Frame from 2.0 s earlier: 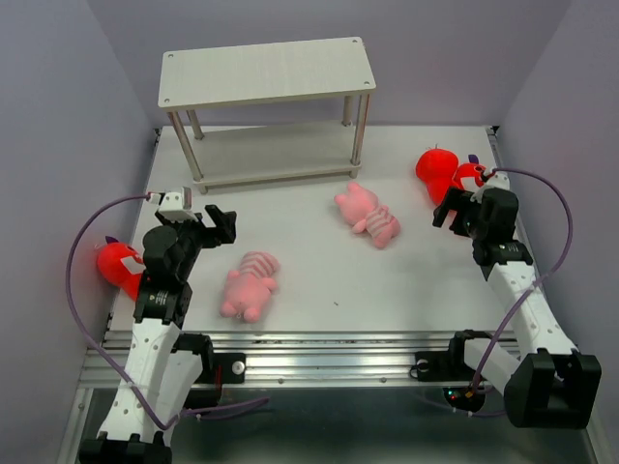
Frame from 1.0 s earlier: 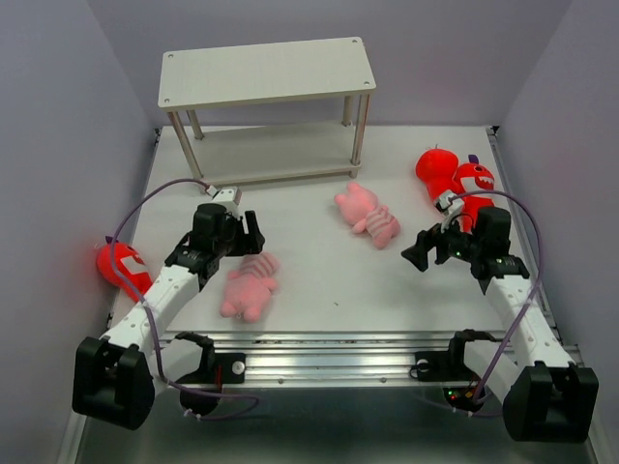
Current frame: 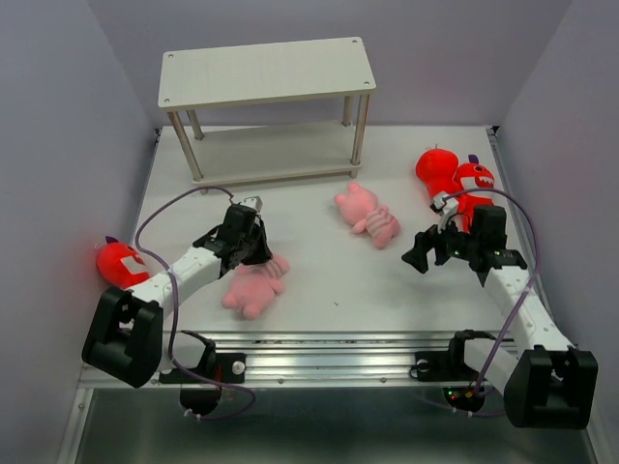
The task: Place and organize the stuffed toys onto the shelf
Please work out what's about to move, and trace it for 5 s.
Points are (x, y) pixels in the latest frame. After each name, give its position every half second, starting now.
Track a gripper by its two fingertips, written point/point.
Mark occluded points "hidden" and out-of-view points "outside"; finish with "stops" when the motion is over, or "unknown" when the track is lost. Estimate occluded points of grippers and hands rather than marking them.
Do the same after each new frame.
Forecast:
pink striped plush toy: (255, 286) (311, 276) (335, 280) (338, 280) (336, 277) (330, 212) (315, 169) (314, 136) (314, 143) stops
robot's left gripper: (271, 256)/(271, 256) (321, 247)/(321, 247) (351, 253)/(351, 253) (351, 247)/(351, 247) (344, 244)/(347, 244) (268, 218)/(292, 218) (257, 237)/(281, 233) (254, 243)/(278, 239) (245, 246)/(267, 243) (245, 249)/(265, 246) (253, 251)/(272, 248)
robot's right gripper: (402, 256)/(423, 239) (374, 254)/(380, 234) (358, 249)/(366, 236) (357, 266)/(362, 253) (352, 261)/(352, 260) (353, 204)/(353, 202) (324, 164)/(325, 162) (320, 139)/(321, 136) (320, 159)/(319, 158) (329, 171)/(324, 157) (336, 172)/(330, 150)

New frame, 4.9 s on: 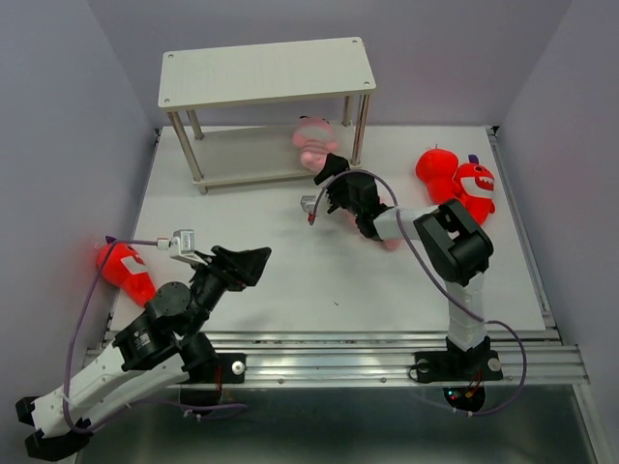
pink striped plush toy: (373, 218) (375, 218) (375, 218) (375, 218) (375, 220) (380, 196) (378, 188) (377, 186) (378, 187) (378, 190) (360, 191)
robot's left gripper: (250, 250)/(270, 247) (267, 253)/(287, 251) (289, 259)/(309, 257) (300, 266)/(320, 264) (310, 270)/(328, 268) (345, 253)/(360, 256) (382, 229)/(395, 235) (380, 230)/(395, 234) (382, 226)/(396, 230) (385, 226)/(386, 227) (358, 232)/(358, 232)
robot's right gripper: (335, 175)/(328, 155) (337, 179)/(338, 146) (376, 203)/(391, 183) (364, 213)/(380, 199) (369, 213)/(369, 212) (375, 176)/(375, 176) (377, 176)/(377, 177) (379, 175)/(379, 175) (381, 175)/(381, 175) (381, 180)/(381, 180) (378, 188)/(380, 191)

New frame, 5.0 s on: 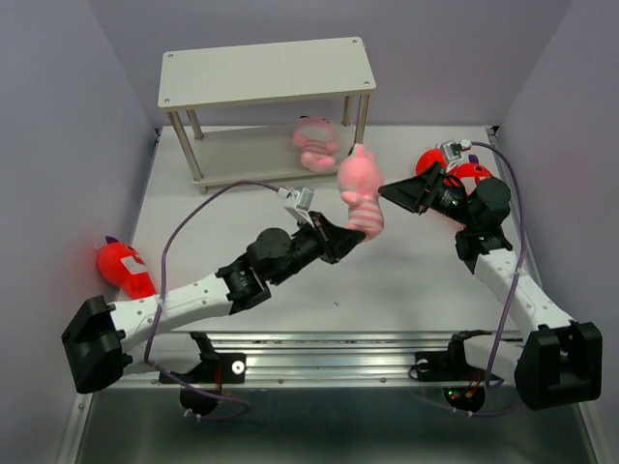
pink striped plush toy: (361, 191) (295, 198) (280, 175) (272, 161) (269, 153) (266, 146) stops
robot's left gripper: (361, 232)/(361, 232) (304, 234)/(304, 234) (267, 210)/(267, 210) (264, 189)/(264, 189) (264, 170)/(264, 170) (268, 171)/(275, 172) (267, 168)/(284, 169) (260, 164)/(279, 164) (249, 194)/(262, 188) (255, 182)/(264, 174) (256, 177)/(264, 167)
robot's right gripper: (379, 187)/(380, 190) (377, 217)/(387, 203) (383, 248)/(398, 229) (387, 250)/(404, 228) (388, 249)/(406, 227) (389, 248)/(407, 226) (391, 247)/(410, 225) stops

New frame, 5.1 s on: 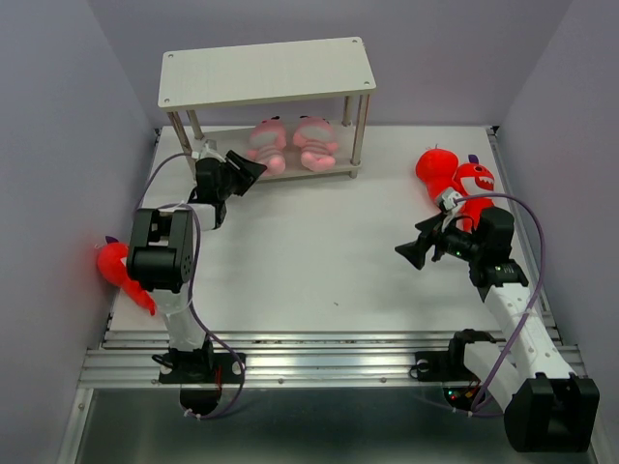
pink striped plush toy: (267, 147) (268, 147) (254, 146) (269, 144) (271, 143) stops
robot's left gripper: (256, 176)/(264, 166) (260, 170)/(260, 170) (251, 160)/(251, 160) (265, 160)/(265, 160) (262, 162)/(266, 161) (256, 161)/(274, 155) (241, 154)/(263, 151) (208, 178)/(243, 176) (209, 211)/(242, 213) (215, 213)/(248, 216) (222, 212)/(254, 218)
robot's right gripper: (395, 246)/(414, 225) (396, 245)/(415, 225) (396, 245)/(416, 225) (397, 245)/(417, 224) (397, 245)/(417, 224) (398, 244)/(417, 224) (400, 243)/(420, 222) (411, 232)/(434, 215) (434, 198)/(464, 190) (469, 181)/(501, 181) (473, 181)/(485, 180)

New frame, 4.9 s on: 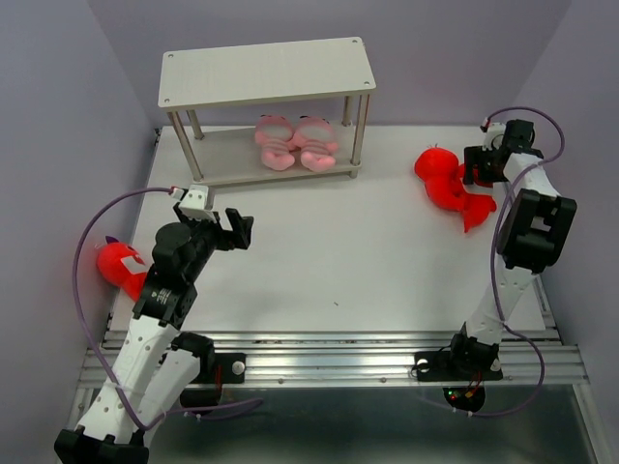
red shark plush toy: (476, 192) (479, 201) (456, 200) (441, 203) (435, 206) (427, 214) (396, 208) (331, 125) (310, 66) (307, 42) (313, 49)
robot's left gripper: (219, 212)/(251, 217) (247, 215)/(273, 225) (331, 232)/(355, 242) (404, 237)/(433, 246) (413, 237)/(435, 245) (419, 242)/(421, 243) (381, 238)/(384, 239) (322, 163)/(324, 164) (307, 74)/(309, 73) (312, 71)/(314, 70) (315, 76)/(317, 75)
robot's right gripper: (467, 182)/(491, 180) (485, 192)/(485, 192) (469, 186)/(469, 186) (450, 198)/(450, 198) (445, 204)/(446, 204) (437, 205)/(445, 209) (428, 205)/(453, 197) (412, 240)/(430, 230) stops

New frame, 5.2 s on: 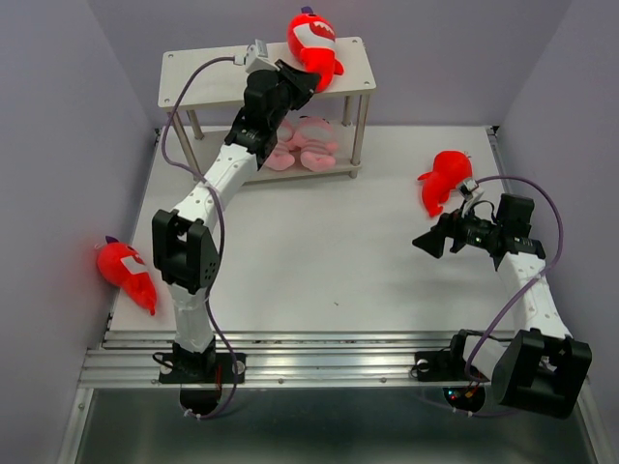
red shark plush toy: (445, 181) (445, 181) (445, 181) (445, 181) (445, 181) (445, 181) (439, 192) (417, 202) (408, 219) (404, 224) (388, 228)
robot's left gripper: (316, 77)/(318, 76) (308, 84)/(325, 69) (298, 91)/(319, 76) (247, 129)/(278, 124) (251, 223)/(277, 226) (259, 248)/(279, 248) (294, 264)/(309, 263) (366, 255)/(382, 259) (400, 257)/(415, 261) (401, 260)/(401, 260) (364, 263)/(364, 263)
robot's right gripper: (413, 240)/(430, 229) (413, 240)/(432, 228) (415, 240)/(434, 228) (417, 238)/(437, 228) (449, 169)/(478, 175) (454, 165)/(476, 172) (453, 177)/(453, 177) (430, 188)/(430, 188) (425, 202)/(425, 202) (422, 213)/(424, 213) (423, 213)/(436, 203)

